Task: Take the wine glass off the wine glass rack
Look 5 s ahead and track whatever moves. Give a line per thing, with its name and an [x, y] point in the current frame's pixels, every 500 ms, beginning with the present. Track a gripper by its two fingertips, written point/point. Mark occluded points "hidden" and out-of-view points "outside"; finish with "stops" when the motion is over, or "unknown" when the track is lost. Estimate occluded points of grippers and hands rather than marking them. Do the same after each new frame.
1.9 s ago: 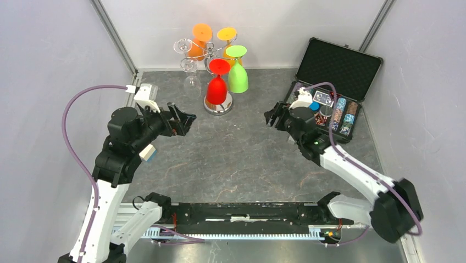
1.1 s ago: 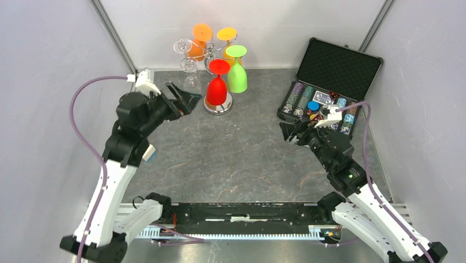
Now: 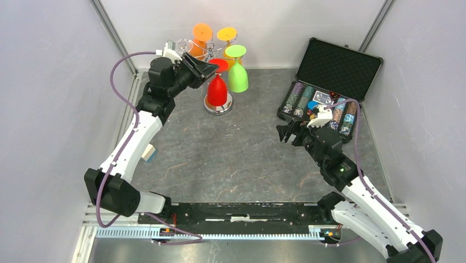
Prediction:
red wine glass: [218, 84] [218, 81] [218, 84] [218, 85] [215, 85] [214, 83] [214, 84] [210, 84] [208, 81] [213, 76] [224, 75]
robot's left gripper: [214, 70]/[217, 66] [210, 69]/[214, 64] [204, 62]/[208, 57] [209, 65]/[212, 61] [214, 66]/[216, 64] [216, 66]/[217, 65] [217, 67]/[217, 67] [212, 67]/[212, 67] [208, 64]/[208, 64] [212, 60]/[212, 60] [227, 59]/[227, 59]

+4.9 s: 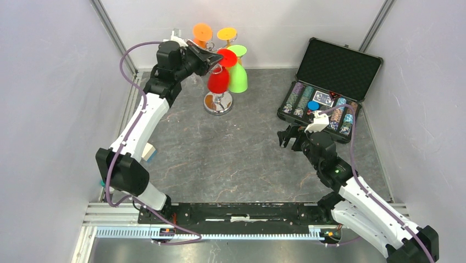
red wine glass: [221, 73] [231, 82] [241, 91] [247, 99] [251, 104] [256, 99] [274, 92] [291, 128] [302, 150] stops
robot's left gripper: [223, 57]/[223, 57] [231, 70]/[231, 70] [225, 75]/[225, 75] [225, 82]/[225, 82] [219, 85]/[219, 85] [226, 95]/[210, 83] [190, 108]/[195, 102] [178, 116]/[195, 113] [180, 119]/[199, 115] [181, 117]/[200, 113] [177, 108]/[197, 102]
robot's right gripper: [279, 132]/[298, 132] [271, 132]/[288, 131] [263, 130]/[267, 127] [269, 126]/[262, 114] [267, 124]/[262, 114] [258, 113]/[258, 113] [277, 93]/[277, 93] [286, 144]/[286, 144] [295, 153]/[295, 153] [294, 159]/[298, 157] [286, 146]/[302, 138]

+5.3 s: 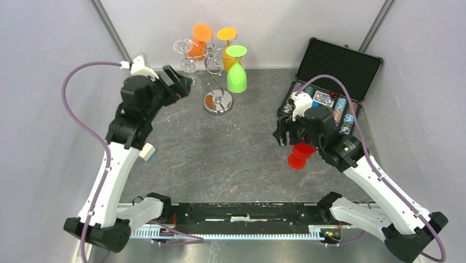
robot's left gripper: [172, 88]/[191, 80] [179, 73]/[187, 67] [179, 69]/[186, 64] [182, 66]/[185, 64] [181, 65]/[182, 64] [183, 64]/[183, 64] [187, 63]/[188, 62] [189, 61]/[189, 61] [186, 60]/[186, 60] [179, 58]/[179, 58] [189, 55]/[189, 55]
robot's right gripper: [274, 133]/[290, 127] [258, 138]/[270, 132] [256, 135]/[267, 130] [255, 135]/[266, 130] [256, 136]/[268, 131] [258, 133]/[270, 129] stops

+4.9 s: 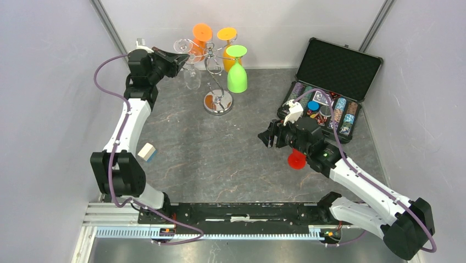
clear wine glass: [191, 73] [199, 71] [200, 91] [211, 113] [225, 127] [224, 128] [226, 130] [251, 114] [253, 111] [253, 110] [255, 107]
robot's left gripper: [188, 55]/[188, 55] [193, 55]/[193, 55] [190, 74]/[190, 74] [205, 111]/[205, 111] [219, 120]/[219, 120] [219, 120]/[219, 120] [217, 122]/[217, 114] [216, 127]/[219, 120] [227, 124]/[225, 117] [233, 120]/[230, 116] [236, 113]/[234, 111]
robot's right gripper: [259, 134]/[271, 131] [257, 135]/[272, 130] [250, 141]/[261, 132] [232, 145]/[237, 121] [219, 137]/[221, 120] [217, 133]/[217, 127] [219, 126]/[219, 126] [259, 101]/[259, 101] [261, 95]/[261, 95] [261, 94]/[261, 94] [266, 91]/[266, 91]

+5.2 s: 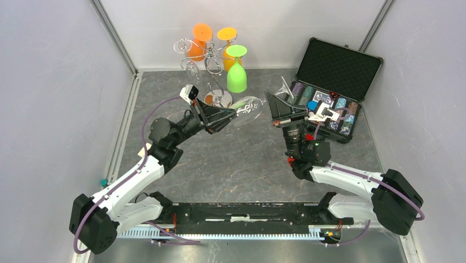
clear wine glass: [256, 106] [256, 108] [254, 108] [251, 108] [245, 107] [245, 120] [263, 134] [270, 138] stops
robot's left gripper: [237, 112]/[236, 110] [239, 113]/[236, 109] [238, 112]/[238, 112] [238, 111]/[238, 111] [236, 108]/[236, 108] [243, 120]/[243, 120] [269, 139]/[269, 139] [275, 139]/[276, 140] [275, 129]/[284, 132] [245, 91]/[266, 95] [179, 68]/[197, 58]
robot's right gripper: [266, 91]/[266, 91] [266, 94]/[266, 94] [266, 96]/[266, 96] [259, 102]/[260, 101] [260, 120]/[262, 114] [276, 117]/[292, 115] [303, 127]/[326, 128] [306, 133]/[325, 131] [305, 133]/[324, 132] [294, 131]/[312, 128] [285, 131]/[302, 127]

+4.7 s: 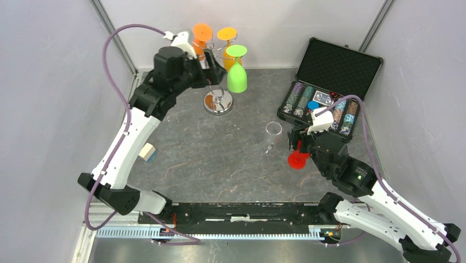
clear champagne flute: [187, 62] [187, 62] [189, 62] [189, 62] [189, 62] [188, 63] [183, 62] [183, 57] [183, 52] [187, 52] [187, 56]
robot's left gripper: [204, 74]/[225, 71] [165, 60]/[177, 47] [175, 56]/[180, 44] [179, 50]/[180, 47] [180, 48]/[180, 47] [179, 49]/[180, 46] [179, 47]/[179, 47] [178, 43]/[178, 43] [176, 33]/[176, 33] [184, 33]/[184, 33] [187, 42]/[187, 42]
robot's right gripper: [288, 131]/[306, 127] [283, 131]/[300, 126] [283, 130]/[299, 126] [282, 131]/[298, 127] stops

